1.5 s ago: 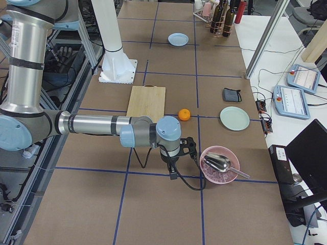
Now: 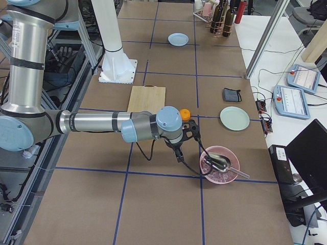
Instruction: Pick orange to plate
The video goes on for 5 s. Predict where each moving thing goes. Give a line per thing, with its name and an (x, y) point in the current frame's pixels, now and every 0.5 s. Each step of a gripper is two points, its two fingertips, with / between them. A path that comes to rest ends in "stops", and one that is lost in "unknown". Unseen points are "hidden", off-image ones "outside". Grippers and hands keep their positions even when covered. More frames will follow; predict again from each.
light blue plate: (178, 39) (178, 39) (178, 39) (178, 39) (178, 39) (180, 41) (182, 43) (182, 50) (182, 60) (181, 70) (181, 73)
robot's left gripper: outside (193, 5)/(188, 8) (186, 23)/(184, 25) (181, 33)/(181, 35) (180, 35)/(180, 36) (179, 36)/(179, 37) (181, 37)/(181, 37) (188, 44)/(188, 44) (185, 62)/(185, 62) (183, 67)/(183, 67) (185, 60)/(183, 62)
robot's right gripper: (174, 141)/(179, 158) (176, 136)/(182, 153) (174, 137)/(180, 153) (173, 137)/(179, 154) (173, 137)/(179, 154) (173, 138)/(179, 154) (173, 138)/(179, 154) (173, 138)/(179, 154) (173, 138)/(179, 155) (173, 138)/(179, 155) (174, 135)/(180, 151)

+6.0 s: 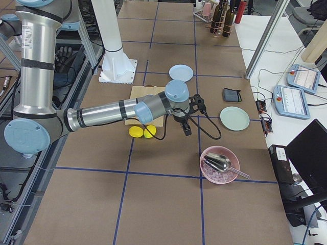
orange: hidden hidden (184, 115) (184, 115) (184, 115) (184, 115) (184, 115) (184, 115) (185, 108) (185, 101) (185, 93)
robot's left gripper: (199, 4)/(195, 8) outside outside stops
robot's right gripper: (181, 117)/(187, 132) (186, 106)/(191, 120) (186, 101)/(190, 113) (183, 100)/(187, 110) (183, 104)/(186, 113) (183, 107)/(186, 117) (182, 109)/(186, 119) (181, 111)/(185, 120) (183, 111)/(187, 119) (184, 109)/(187, 116) (186, 90)/(187, 98)

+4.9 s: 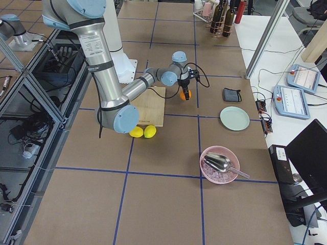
orange: (185, 94) (184, 87) (183, 79) (182, 71) stops
robot's right gripper: (186, 93)/(188, 101) (185, 74)/(186, 81) (184, 69)/(184, 74) (183, 71)/(183, 76) (184, 68)/(184, 74) (190, 66)/(192, 73) (192, 81)/(199, 90) (187, 118)/(194, 130) (171, 150)/(175, 166) (164, 158)/(166, 176) (163, 158)/(165, 176)

